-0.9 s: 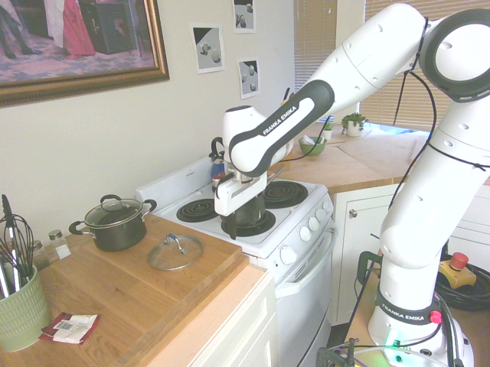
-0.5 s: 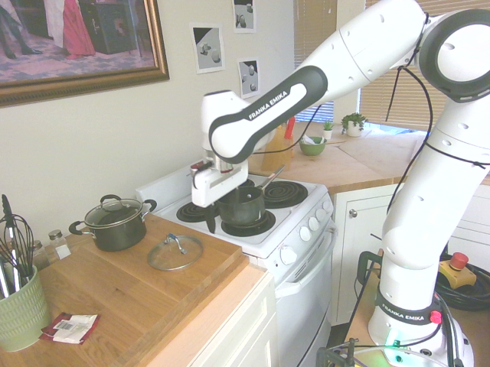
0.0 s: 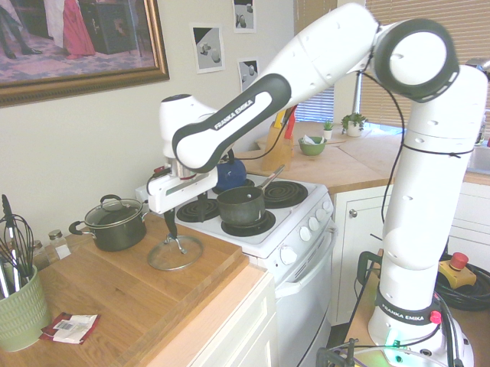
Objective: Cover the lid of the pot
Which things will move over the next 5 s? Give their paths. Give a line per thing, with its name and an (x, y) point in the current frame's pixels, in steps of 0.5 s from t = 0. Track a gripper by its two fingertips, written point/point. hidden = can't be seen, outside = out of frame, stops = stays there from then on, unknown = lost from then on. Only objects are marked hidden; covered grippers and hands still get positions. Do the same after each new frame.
glass lid with metal handle: (175, 252) (175, 252) (175, 252) (175, 252) (174, 246) (173, 235) (184, 221) (214, 201) (236, 189) stops
robot gripper: (175, 238)/(202, 220) (161, 245)/(188, 229) (168, 248)/(188, 234) (170, 248)/(183, 238) (168, 241)/(176, 235) (167, 229)/(174, 224) (179, 214)/(185, 210) (209, 194)/(215, 191) (232, 183)/(237, 180) stops

